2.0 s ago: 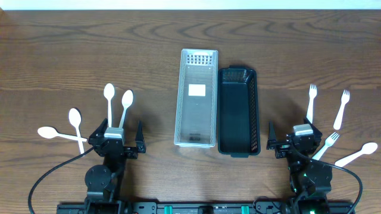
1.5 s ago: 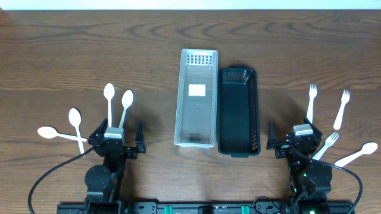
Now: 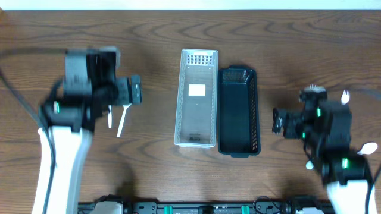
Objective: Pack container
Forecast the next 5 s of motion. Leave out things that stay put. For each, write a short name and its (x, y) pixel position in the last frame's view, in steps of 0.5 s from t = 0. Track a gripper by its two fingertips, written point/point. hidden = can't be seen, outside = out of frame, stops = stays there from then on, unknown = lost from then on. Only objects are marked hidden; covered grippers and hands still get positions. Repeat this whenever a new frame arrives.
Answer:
clear plastic basket: (196, 98) (196, 98) (196, 98) (196, 98) (196, 98) (195, 105) (195, 107) (195, 107) (194, 107) (188, 108) (186, 108)
black plastic basket: (239, 111) (239, 111) (239, 111) (239, 111) (239, 111) (239, 111) (239, 111) (239, 111) (237, 111) (227, 111) (226, 111)
robot's left gripper: (105, 83)/(139, 84) (135, 69)/(136, 69) (163, 90)/(164, 90) (185, 118)/(185, 119) (186, 134)/(187, 134) (183, 152)/(183, 152) (187, 119)/(188, 119) (139, 87)/(140, 87) (119, 85)/(120, 85) (119, 85)/(120, 85) (110, 86)/(129, 84)
robot's right gripper: (275, 109)/(307, 111) (265, 101)/(265, 101) (273, 105)/(273, 105) (277, 106)/(277, 106) (278, 107)/(278, 107) (278, 107)/(278, 107) (282, 108)/(282, 108) (275, 116)/(275, 116) (252, 111)/(252, 111) (244, 111)/(244, 111) (275, 70)/(303, 76)

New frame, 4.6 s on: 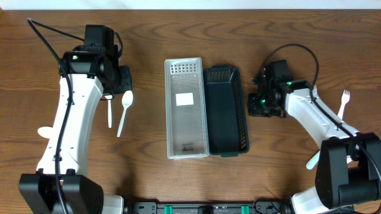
white plastic fork: (311, 105) (311, 105) (311, 105) (311, 105) (311, 105) (311, 105) (311, 105) (311, 105) (285, 100) (243, 92) (227, 113)
robot's left gripper: (119, 85)/(120, 85) (107, 86)/(131, 84) (106, 86)/(132, 83) (107, 86)/(133, 83) (107, 86)/(133, 83) (108, 87)/(133, 83) (108, 91)/(133, 87) stops
robot's right gripper: (250, 111)/(251, 111) (289, 60)/(318, 68) (312, 80)/(338, 92) (303, 89)/(329, 99) (301, 91)/(325, 99) (305, 94)/(319, 99) (309, 90)/(318, 93) (311, 92)/(316, 93) (308, 76)/(314, 77) (240, 71)/(247, 71) (216, 92)/(235, 91)

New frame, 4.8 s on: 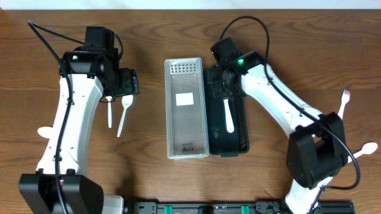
white plastic fork: (342, 109) (342, 109) (342, 109) (342, 109) (342, 109) (342, 109) (344, 110) (335, 85) (245, 68) (232, 85) (219, 101)
robot's right gripper: (223, 93)/(229, 93) (259, 59)/(285, 63) (351, 79)/(378, 98) (344, 91)/(368, 107) (336, 93)/(360, 107) (343, 97)/(354, 104) (346, 99)/(351, 102) (337, 65)/(344, 69) (242, 63)/(250, 64) (219, 91)/(232, 90) (244, 76)/(265, 78)

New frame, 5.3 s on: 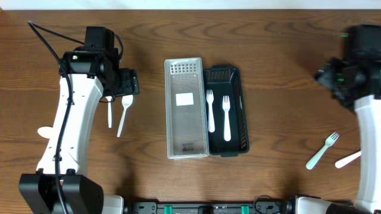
pale green plastic fork: (323, 150) (323, 150) (323, 150) (323, 150) (320, 148) (316, 143) (273, 114) (240, 104) (230, 118) stops
robot's right gripper: (325, 76)/(349, 98) (327, 115)/(345, 138) (310, 128)/(328, 149) (312, 132)/(327, 150) (319, 138)/(323, 142) (319, 138)/(319, 139) (287, 84)/(288, 84) (232, 102)/(232, 102) (216, 106)/(236, 103) (311, 80)/(331, 99) (332, 122)/(342, 148)

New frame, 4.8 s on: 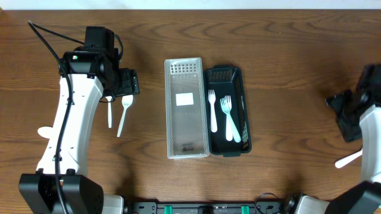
white thick-handled spoon: (357, 155) (357, 155) (357, 155) (357, 155) (356, 154) (352, 150) (341, 136) (281, 91) (238, 103) (226, 119) (226, 119)
robot's left gripper: (108, 91)/(134, 87) (108, 91)/(134, 87) (108, 91)/(134, 87) (108, 91)/(134, 87) (108, 91)/(134, 87) (108, 91)/(134, 87) (107, 91)/(134, 88) (108, 91)/(134, 88) (107, 92)/(134, 88) (107, 94)/(133, 91) (107, 102)/(135, 102)
robot's right gripper: (335, 106)/(346, 132) (332, 129)/(341, 155) (350, 134)/(358, 163) (354, 135)/(362, 162) (359, 148)/(361, 154) (359, 149)/(360, 152) (341, 130)/(342, 132) (274, 79)/(276, 79) (235, 100)/(238, 99) (222, 93)/(244, 88) (258, 68)/(288, 69)

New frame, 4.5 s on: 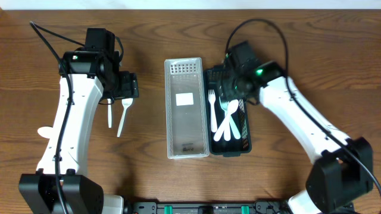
white plastic spoon: (124, 112) (124, 112) (124, 112) (125, 112) (128, 113) (130, 110) (154, 97) (184, 102) (197, 112) stops
robot's left gripper: (107, 94)/(133, 91) (107, 102)/(135, 102) (117, 111)/(142, 114) (123, 110)/(144, 112) (127, 112)/(135, 113) (131, 112)/(131, 112) (151, 80)/(151, 80) (185, 97)/(190, 98) (125, 83)/(148, 80) (83, 91)/(105, 82) (103, 108)/(122, 101)
robot's right gripper: (222, 93)/(244, 88) (258, 68)/(288, 69) (274, 69)/(305, 72) stops

